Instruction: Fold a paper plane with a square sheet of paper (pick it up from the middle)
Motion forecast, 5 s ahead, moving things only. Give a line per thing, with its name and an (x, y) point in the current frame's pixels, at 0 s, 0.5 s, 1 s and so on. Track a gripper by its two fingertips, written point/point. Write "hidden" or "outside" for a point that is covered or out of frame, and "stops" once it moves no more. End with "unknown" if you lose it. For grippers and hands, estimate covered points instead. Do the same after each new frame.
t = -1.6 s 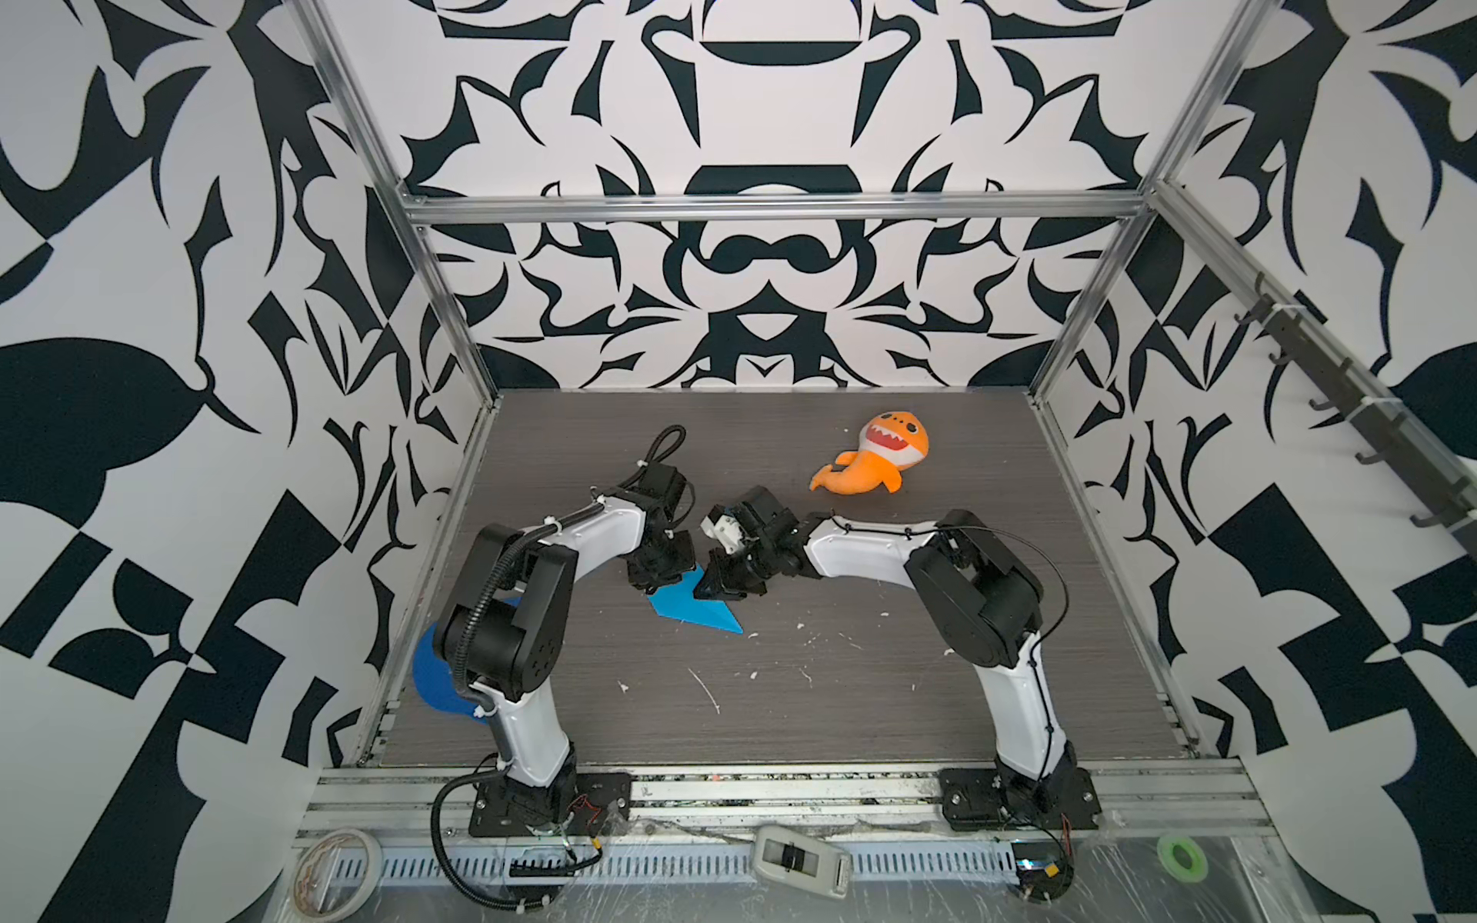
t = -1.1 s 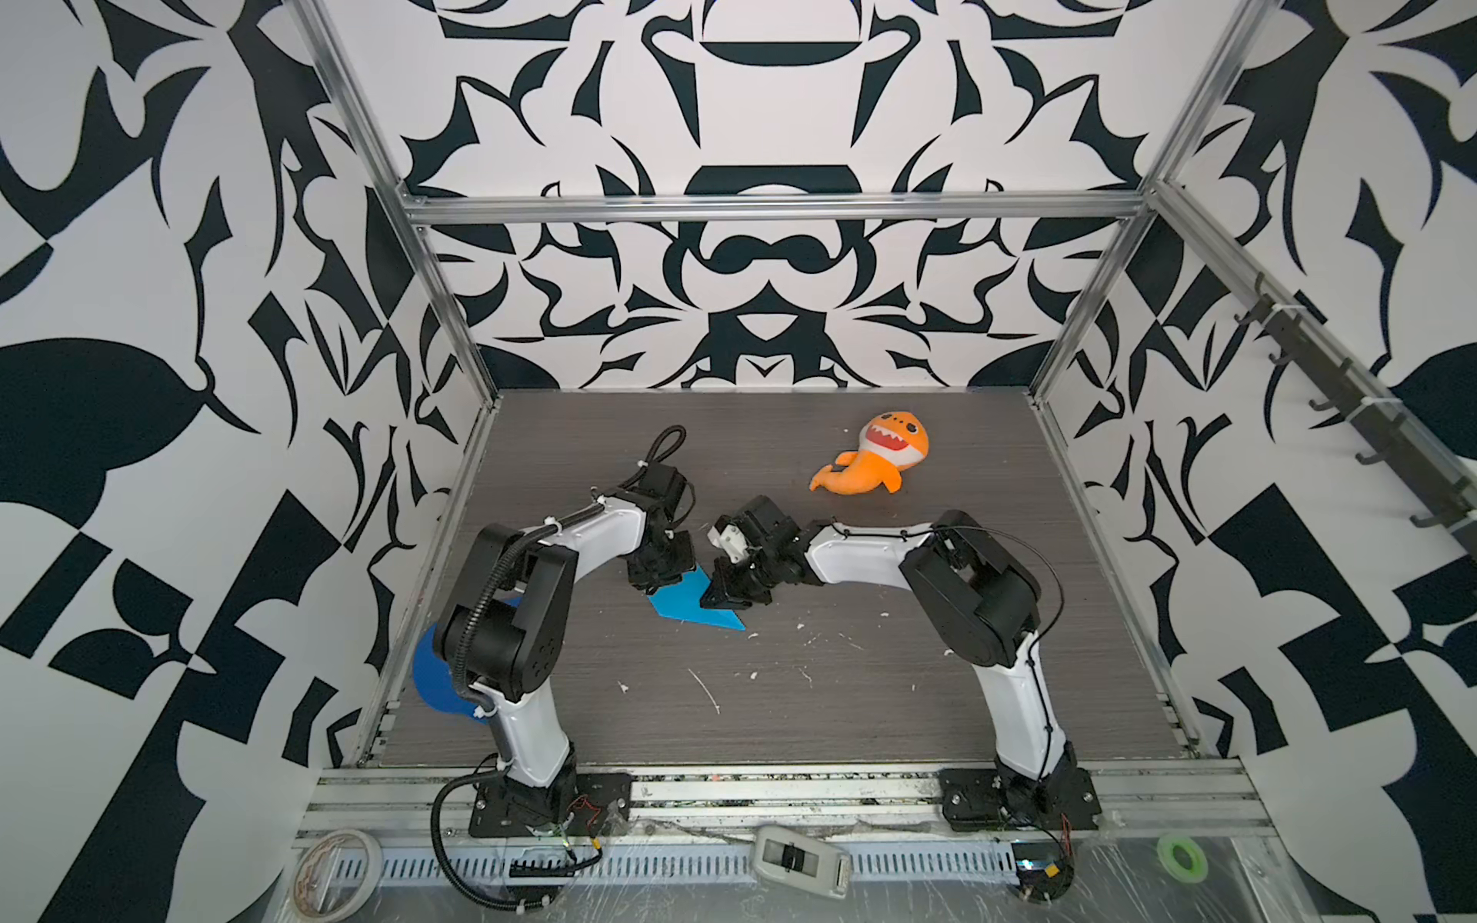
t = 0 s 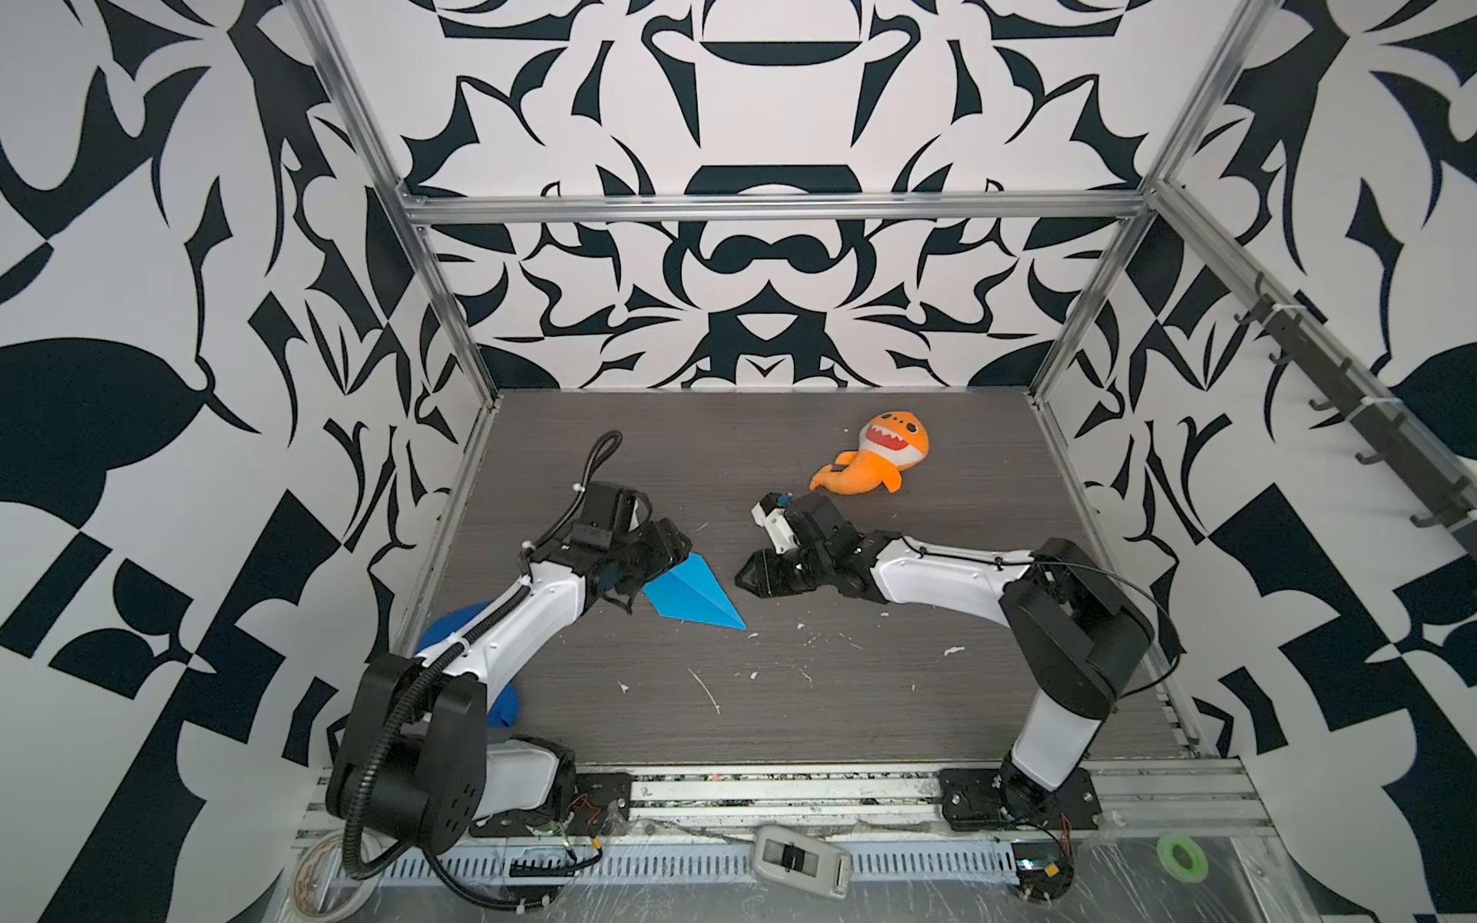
blue folded paper sheet: (690, 593) (691, 592) (691, 590) (683, 586) (644, 586) (659, 574) (694, 574) (709, 580) (725, 570) stops
robot's left gripper: (659, 565)/(690, 544) (670, 575)/(689, 553) (677, 568)/(687, 557) (674, 552)/(678, 549) (644, 536)/(650, 536) (692, 541)/(696, 542) (718, 552)/(725, 556) (749, 545)/(780, 549) (696, 589)/(716, 587) (697, 591)/(703, 590) (691, 595)/(695, 594)
robot's right gripper: (735, 581)/(750, 579) (726, 576)/(753, 572) (729, 578)/(753, 574) (745, 561)/(769, 557) (794, 537)/(822, 535) (825, 549)/(854, 549) (831, 552)/(859, 554) (844, 551)/(871, 554) (811, 569)/(835, 570) (785, 574)/(807, 576) (745, 581)/(762, 586)

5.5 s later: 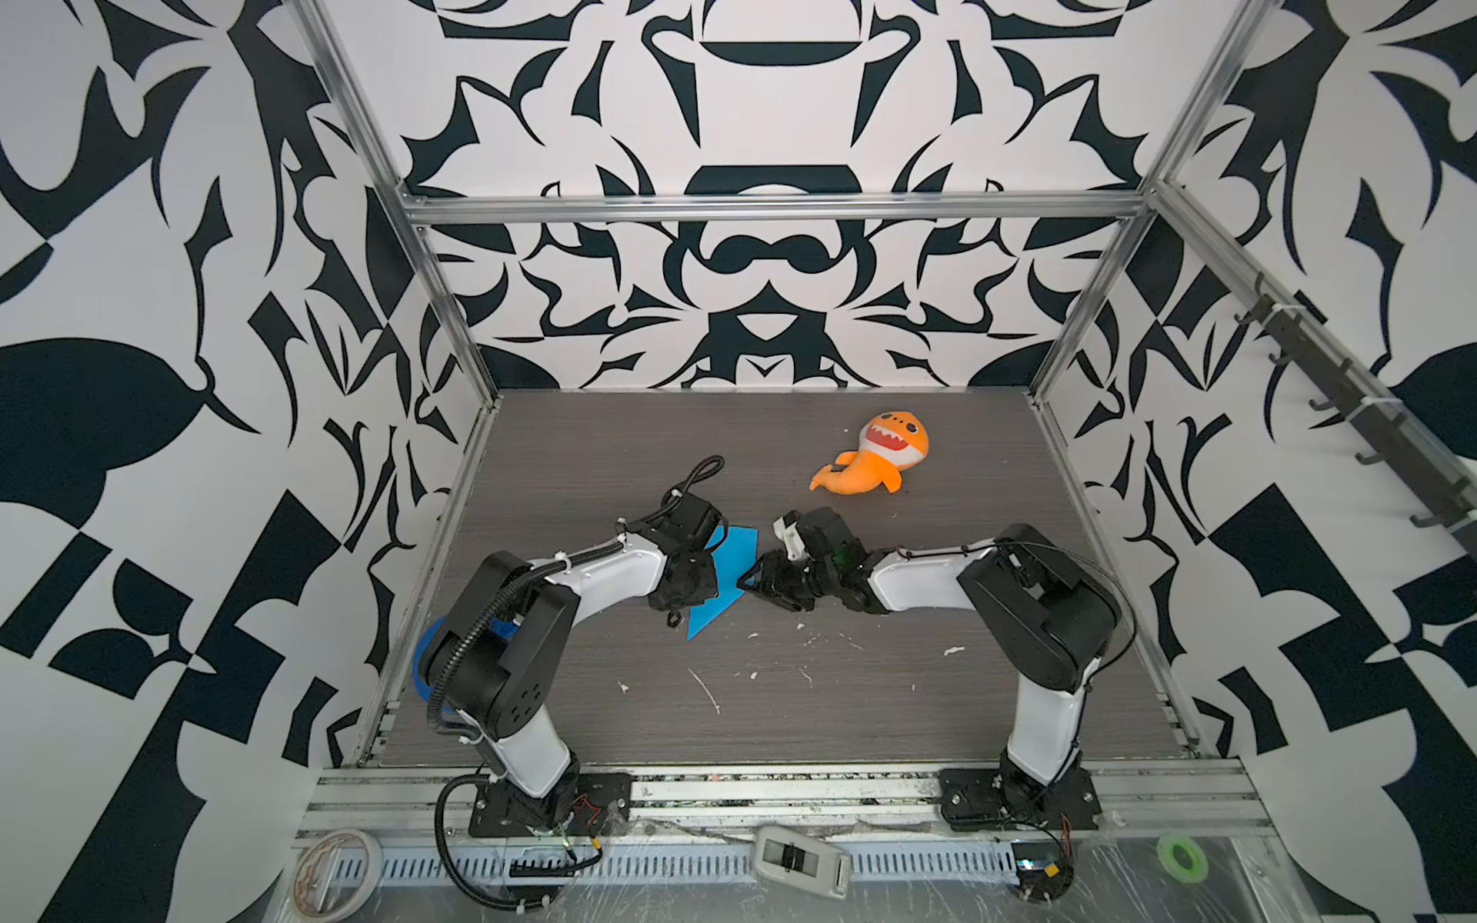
blue folded paper sheet: (722, 572) (723, 568) (726, 567) (741, 562) (789, 559) (801, 561) stops
robot's left gripper: (692, 594)/(696, 593) (695, 591)/(698, 590) (695, 590)/(699, 590) (689, 564)/(715, 560) (707, 557)/(757, 557) (748, 564)/(795, 589) (771, 583)/(802, 613) (776, 583)/(792, 602) stops
robot's right gripper: (738, 583)/(754, 592) (725, 575)/(736, 585) (729, 577)/(734, 581) (754, 573)/(754, 573) (802, 569)/(802, 569) (811, 576)/(811, 576) stops

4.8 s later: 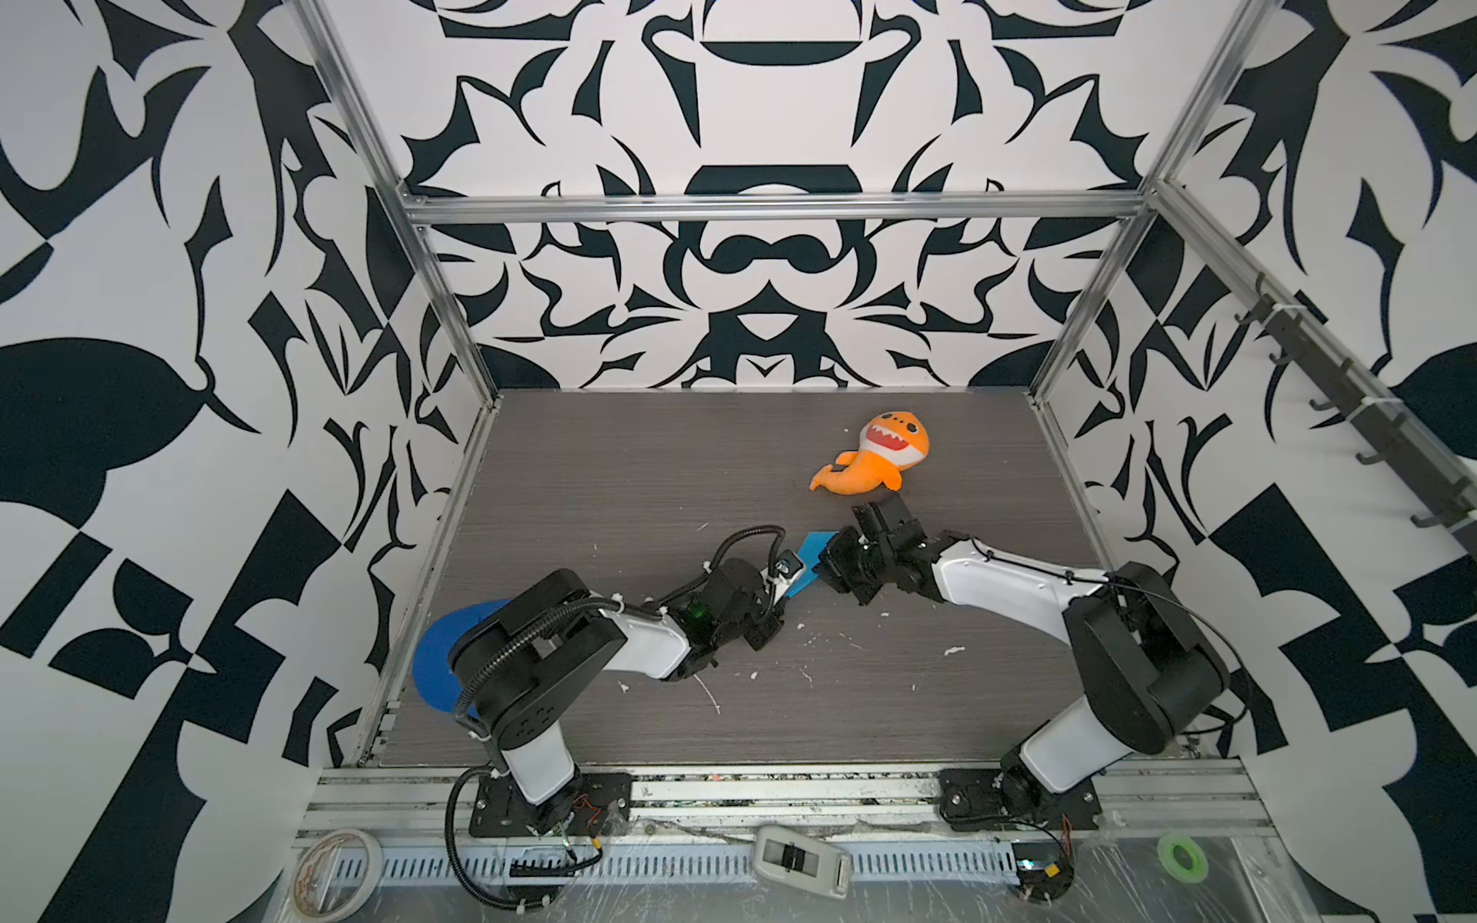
robot's right gripper: (814, 569)/(816, 571) (813, 573)/(814, 574) (807, 564)/(820, 583) (835, 538)/(863, 568) (843, 547)/(875, 568) (842, 569)/(874, 582) (828, 581)/(856, 588) (803, 585)/(829, 586) (793, 581)/(817, 580) (787, 579)/(811, 578) (782, 575)/(808, 575)

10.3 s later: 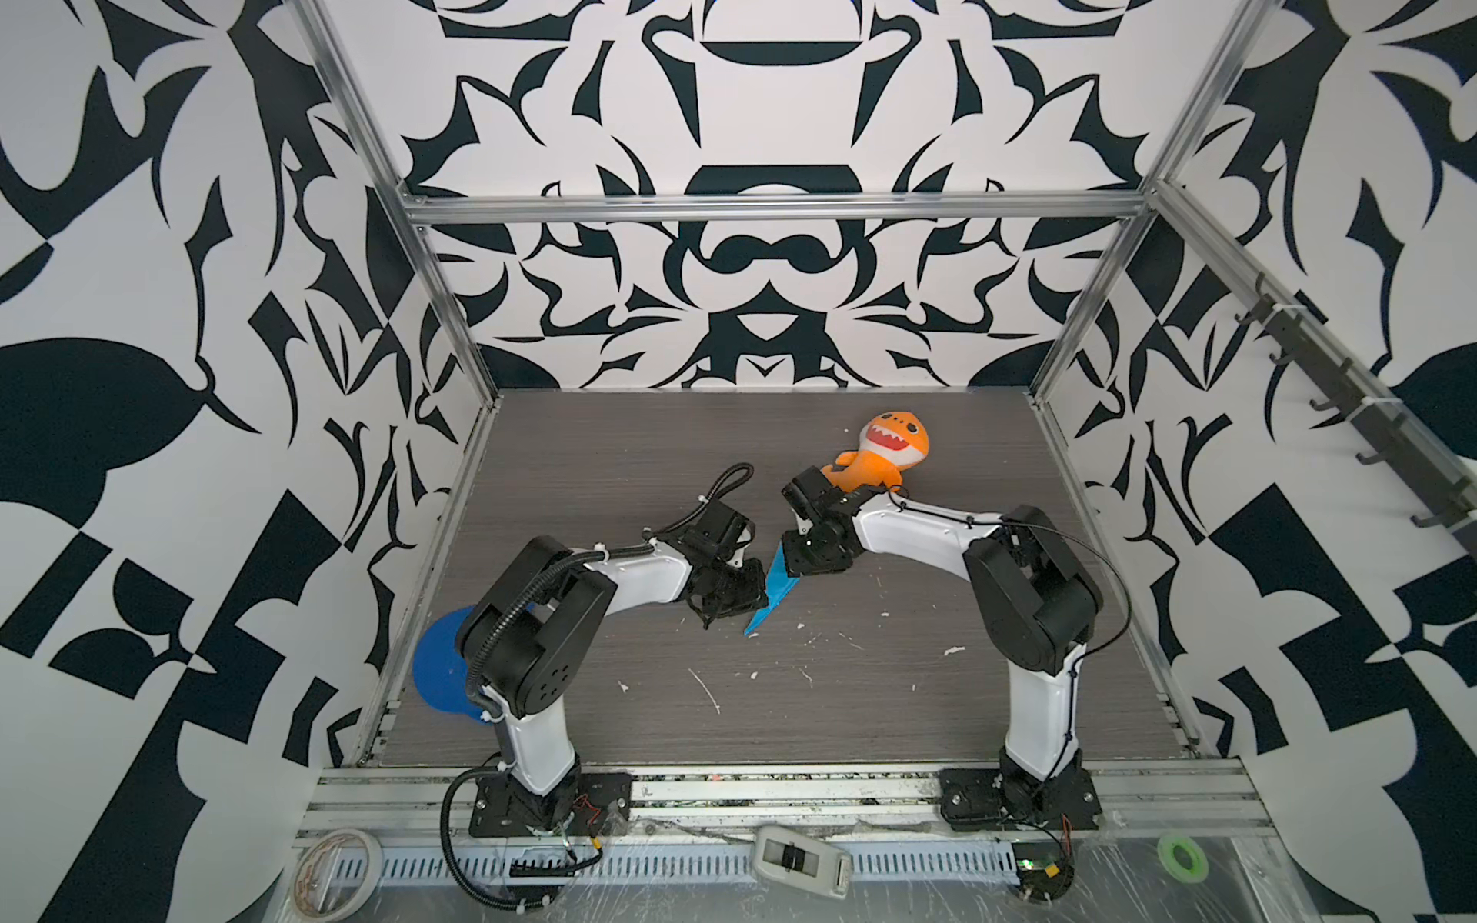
robot's right gripper: (790, 569)/(815, 566) (793, 571)/(825, 570) (782, 579)/(790, 578) (769, 588)/(772, 588) (770, 587)/(773, 587) (777, 586)/(779, 586) (784, 582)/(786, 582) stops

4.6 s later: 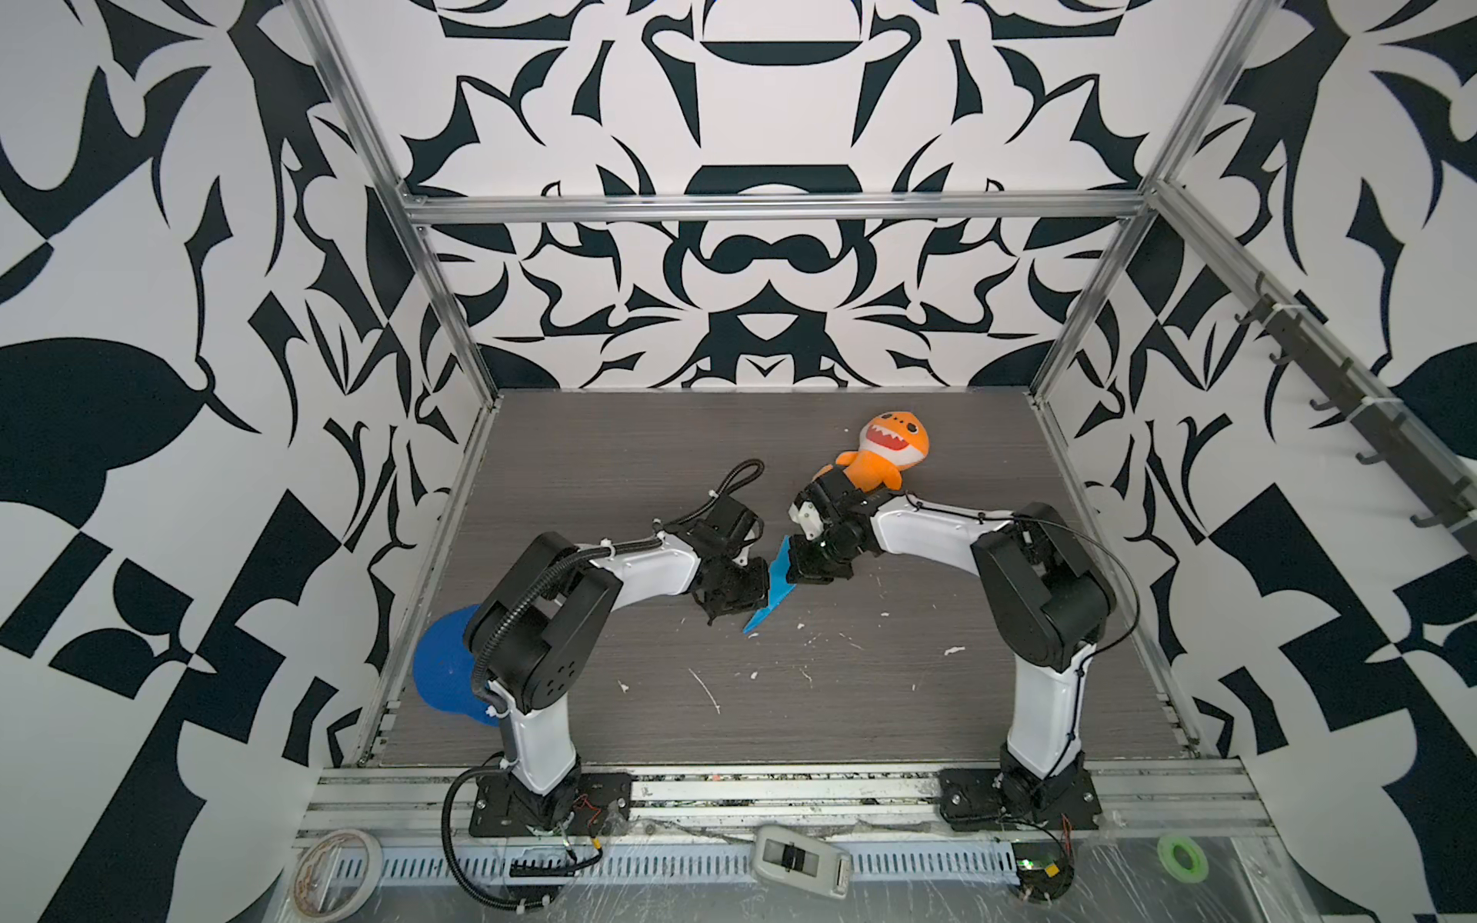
robot's right gripper: (789, 578)/(791, 578) (791, 579)/(792, 579) (793, 579)/(794, 580) (793, 579)/(794, 579) (788, 581)/(788, 581) (787, 580)/(787, 580) (797, 568)/(797, 568) (804, 570)/(804, 570) (823, 566)/(823, 566) (840, 547)/(840, 547) (787, 584)/(787, 584)

